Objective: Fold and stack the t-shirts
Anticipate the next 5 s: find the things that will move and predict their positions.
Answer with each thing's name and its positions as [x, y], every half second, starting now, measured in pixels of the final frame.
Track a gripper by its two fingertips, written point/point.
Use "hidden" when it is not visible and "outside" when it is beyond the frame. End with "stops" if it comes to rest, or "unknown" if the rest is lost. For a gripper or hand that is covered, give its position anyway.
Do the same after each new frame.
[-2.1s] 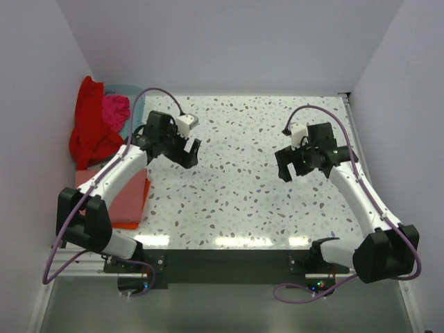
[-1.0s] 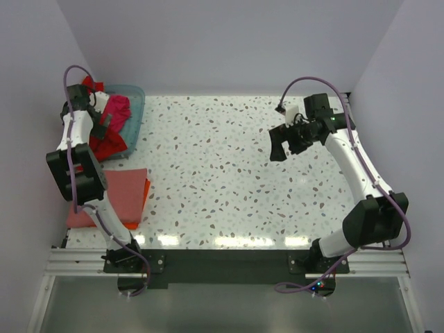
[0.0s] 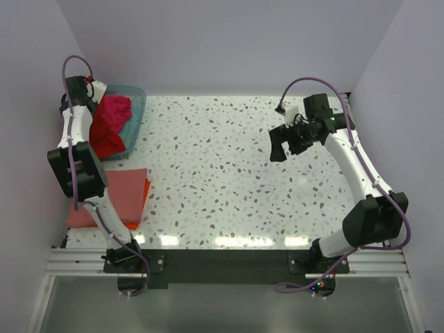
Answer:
red t-shirt: [96, 126] [125, 104] [237, 68] [243, 162] [243, 163] [243, 163] [241, 162] [237, 159] [235, 157] [229, 148] [223, 151]
robot's left gripper: [80, 119]/[80, 119] [122, 51]/[122, 51] [201, 34]/[201, 34] [166, 132]/[184, 136] [204, 177]/[210, 190] [226, 200]/[227, 218] [214, 200]/[214, 200] [185, 176]/[185, 176] [190, 159]/[190, 159] [186, 152]/[186, 152] [170, 162]/[170, 162]
robot's right gripper: [271, 159]/[288, 149] [271, 158]/[288, 149] [276, 160]/[294, 150] [285, 167]/[302, 155] [298, 179]/[314, 169] [307, 177]/[319, 174] [305, 180]/[317, 178] [298, 179]/[310, 176] [284, 195]/[288, 193] [302, 130]/[302, 130] [286, 180]/[294, 171]

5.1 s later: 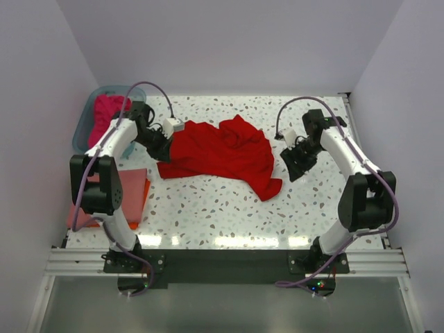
red t-shirt: [221, 153] [221, 152] [221, 152] [234, 110] [249, 86] [245, 97] [269, 101] [265, 136] [238, 170] stops
robot's left gripper: [170, 162]/[170, 162] [170, 161]/[170, 161] [169, 157]/[169, 157] [155, 68]/[155, 68] [135, 47]/[135, 47] [140, 43]/[140, 43] [139, 77]/[139, 77] [132, 76]/[132, 76] [168, 120]/[168, 120] [178, 119]/[179, 119] [173, 118]/[179, 121]
robot's right gripper: [290, 180]/[296, 174] [278, 182]/[286, 179] [281, 169]/[281, 169] [343, 58]/[343, 58] [383, 24]/[383, 24] [388, 15]/[388, 15] [430, 36]/[430, 36] outside [317, 87]/[317, 87] [299, 98]/[299, 98] [288, 91]/[288, 91]

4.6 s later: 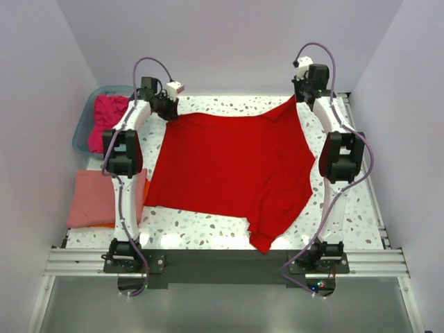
red t-shirt: [235, 169] [234, 169] [234, 169] [234, 169] [234, 169] [234, 169] [234, 169] [233, 169] [232, 175] [232, 180] [232, 184]
robot's left gripper: [178, 117]/[178, 118] [171, 114]/[178, 118] [170, 105]/[177, 109] [172, 112]/[178, 116] [173, 111]/[179, 116] [177, 116]/[180, 119] [175, 112]/[175, 112] [168, 111]/[168, 111] [157, 110]/[157, 110] [157, 139]/[157, 141] [157, 138]/[158, 145]
robot's right gripper: [296, 92]/[296, 92] [288, 91]/[288, 91] [288, 91]/[288, 91] [288, 91]/[288, 91] [288, 91]/[288, 91] [289, 92]/[289, 92] [288, 94]/[288, 94] [293, 97]/[293, 97] [298, 121]/[298, 121] [291, 162]/[292, 162] [282, 149]/[292, 145]

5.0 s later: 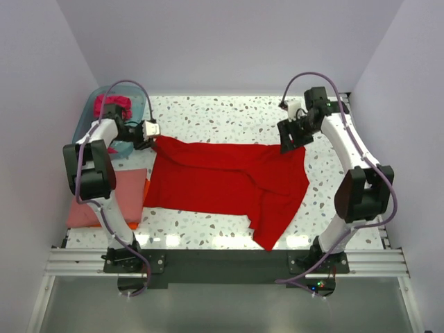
red t-shirt: [232, 184] [232, 184] [232, 184] [235, 182] [241, 179] stops
robot's left gripper: [157, 139]/[158, 146] [160, 137]/[164, 143] [165, 156]/[168, 163] [165, 166]/[169, 172] [170, 169]/[173, 173] [170, 139]/[176, 143] [166, 135]/[172, 138] [159, 147]/[166, 148] [160, 155]/[167, 156] stops
robot's right gripper: [281, 151]/[292, 147] [288, 143]/[297, 143] [285, 142]/[293, 143] [291, 143]/[291, 143] [305, 133]/[305, 133] [302, 135]/[309, 136] [304, 137]/[311, 137] [302, 151]/[309, 152] [299, 177]/[303, 178] [296, 183]/[300, 184] [297, 184]/[297, 184]

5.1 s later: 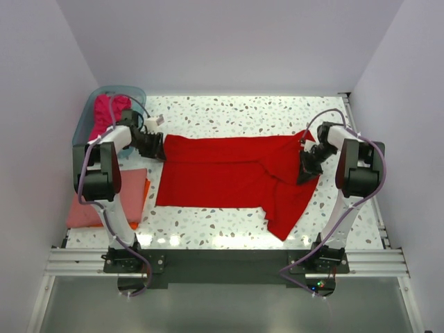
red t-shirt: [243, 178] [243, 178] [244, 178] [243, 168] [242, 162] [241, 165] [242, 170] stops
robot's left gripper: [160, 159]/[167, 159] [162, 158]/[164, 158] [163, 137]/[163, 137] [165, 115]/[165, 115] [166, 100]/[166, 100] [166, 109]/[166, 109] [160, 121]/[160, 121] [167, 144]/[167, 144] [164, 139]/[164, 139] [163, 141]/[164, 141] [165, 129]/[170, 130]
robot's right gripper: [297, 184]/[297, 184] [296, 180]/[296, 180] [298, 145]/[298, 145] [302, 109]/[302, 109] [301, 93]/[301, 93] [298, 107]/[298, 107] [299, 124]/[299, 124] [296, 148]/[296, 148] [308, 133]/[308, 133] [305, 145]/[305, 145] [308, 133]/[314, 134]

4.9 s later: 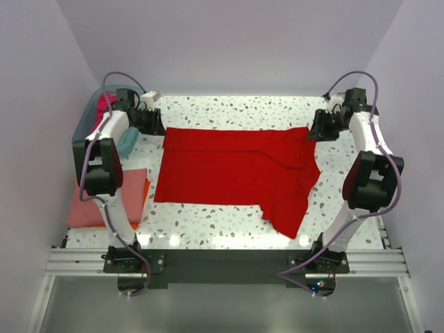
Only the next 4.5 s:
red t-shirt: [242, 172] [242, 172] [242, 172] [242, 172] [243, 169] [244, 162] stops
robot's left gripper: [162, 134]/[167, 134] [176, 129]/[180, 130] [175, 132]/[179, 133] [175, 132]/[179, 133] [174, 130]/[177, 130] [173, 123]/[180, 125] [168, 136]/[174, 141] [162, 152]/[168, 155] stops
robot's right gripper: [307, 138]/[314, 139] [298, 133]/[305, 134] [302, 125]/[309, 125] [305, 129]/[305, 129] [307, 126]/[307, 126] [302, 113]/[315, 112] [275, 167]/[283, 155] [257, 209]/[256, 197] [266, 209]/[265, 206] [250, 202]/[250, 202]

